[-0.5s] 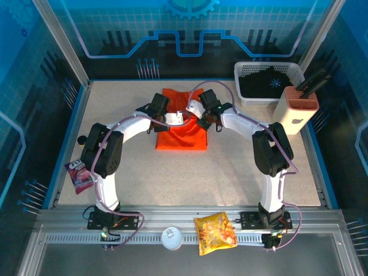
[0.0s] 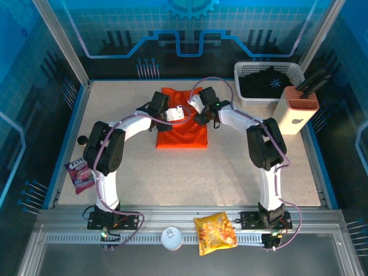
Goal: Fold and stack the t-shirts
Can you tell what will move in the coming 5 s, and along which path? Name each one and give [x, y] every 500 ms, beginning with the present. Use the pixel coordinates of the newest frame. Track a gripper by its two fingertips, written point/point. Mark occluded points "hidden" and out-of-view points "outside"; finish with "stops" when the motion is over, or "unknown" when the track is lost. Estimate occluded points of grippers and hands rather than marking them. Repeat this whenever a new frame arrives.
orange t-shirt: [182, 119] [182, 119] [182, 119] [182, 119] [182, 119] [184, 121] [186, 124] [189, 131] [191, 137] [193, 131] [195, 129]
robot's left gripper: [165, 108]/[168, 124] [157, 91]/[164, 112] [165, 132]/[162, 152] [167, 137]/[163, 154] [167, 140]/[164, 151] [166, 145]/[166, 145] [167, 145]/[167, 145] [163, 153]/[163, 153] [171, 136]/[170, 136] [175, 116]/[175, 117] [185, 108]/[185, 108]
robot's right gripper: [198, 119]/[205, 112] [201, 111]/[211, 97] [201, 151]/[202, 135] [200, 155]/[200, 142] [199, 152]/[200, 143] [200, 147]/[200, 147] [202, 148]/[202, 147] [203, 154]/[203, 154] [210, 137]/[210, 137] [209, 122]/[209, 121] [214, 120]/[214, 120]

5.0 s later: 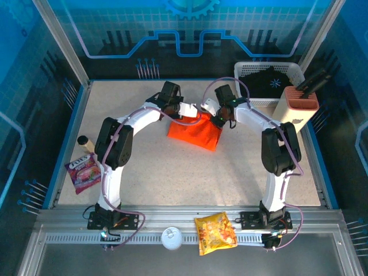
orange t-shirt: [195, 129] [196, 127] [197, 126] [197, 125] [198, 125] [198, 125] [193, 111] [190, 98] stops
robot's left gripper: [185, 108]/[185, 109] [190, 101]/[189, 112] [168, 72]/[178, 88] [156, 82]/[173, 86] [167, 122]/[181, 124] [174, 126]/[183, 128] [175, 117]/[179, 118] [166, 105]/[171, 105] [161, 98]/[175, 102] [140, 54]/[163, 58] [114, 116]/[137, 118]
robot's right gripper: [214, 120]/[214, 120] [214, 120]/[217, 117] [221, 109]/[232, 106] [215, 129]/[227, 131] [210, 136]/[222, 140] [215, 137]/[217, 138] [208, 121]/[209, 121] [207, 107]/[208, 107] [206, 105]/[214, 107] [221, 85]/[233, 85] [236, 129]/[256, 125]

